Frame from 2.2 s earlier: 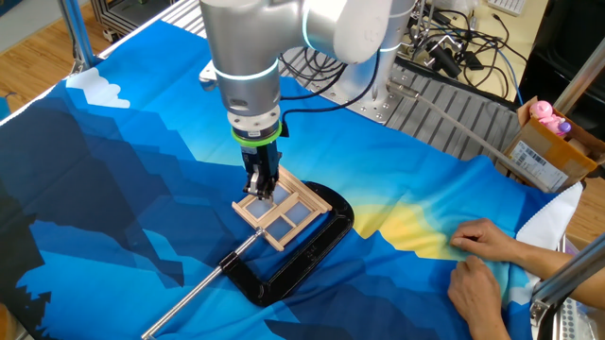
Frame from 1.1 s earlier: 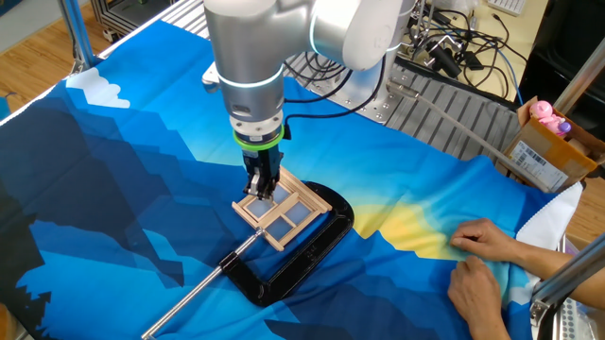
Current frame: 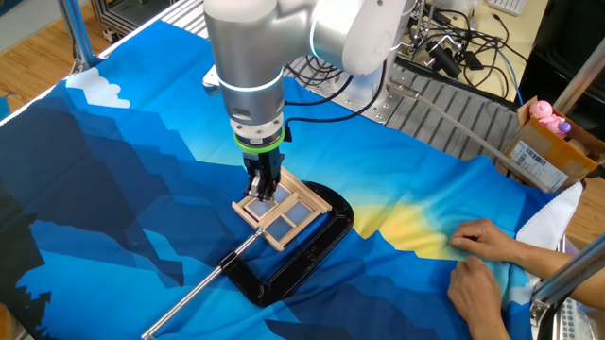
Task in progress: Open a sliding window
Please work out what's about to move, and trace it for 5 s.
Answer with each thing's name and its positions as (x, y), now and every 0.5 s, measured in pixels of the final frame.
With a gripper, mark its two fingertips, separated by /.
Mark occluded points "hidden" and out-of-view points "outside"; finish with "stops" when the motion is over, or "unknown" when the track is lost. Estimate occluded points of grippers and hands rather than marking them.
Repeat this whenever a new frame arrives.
wood-framed sliding window pane: (261, 206) (261, 206) (262, 205) (262, 205) (264, 203) (266, 202) (268, 200) (272, 198) stops
gripper: (268, 203)/(268, 203) (269, 202)/(269, 202) (270, 202)/(270, 202) (271, 202)/(271, 202) (273, 201)/(273, 201) (276, 199)/(276, 199) (279, 197)/(279, 197) (283, 194)/(283, 194) (286, 192)/(286, 192) stops

